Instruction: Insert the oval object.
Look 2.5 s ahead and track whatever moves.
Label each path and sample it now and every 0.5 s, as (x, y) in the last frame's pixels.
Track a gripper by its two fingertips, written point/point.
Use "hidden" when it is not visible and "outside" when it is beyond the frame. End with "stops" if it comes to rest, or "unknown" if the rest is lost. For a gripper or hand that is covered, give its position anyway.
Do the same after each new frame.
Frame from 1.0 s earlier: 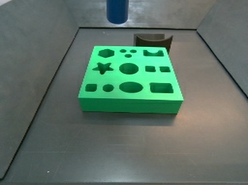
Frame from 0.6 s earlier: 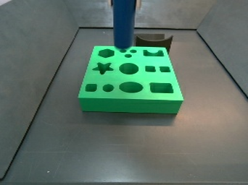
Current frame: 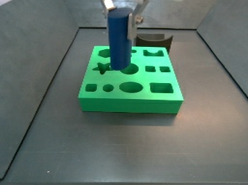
blue oval peg: (120, 39) (121, 54) (123, 60) (130, 67) stops
robot gripper: (110, 31)/(131, 39) (115, 44)/(129, 56) (121, 49)/(129, 64) (131, 56)/(133, 71) (133, 58)/(134, 74) (133, 58)/(132, 74)

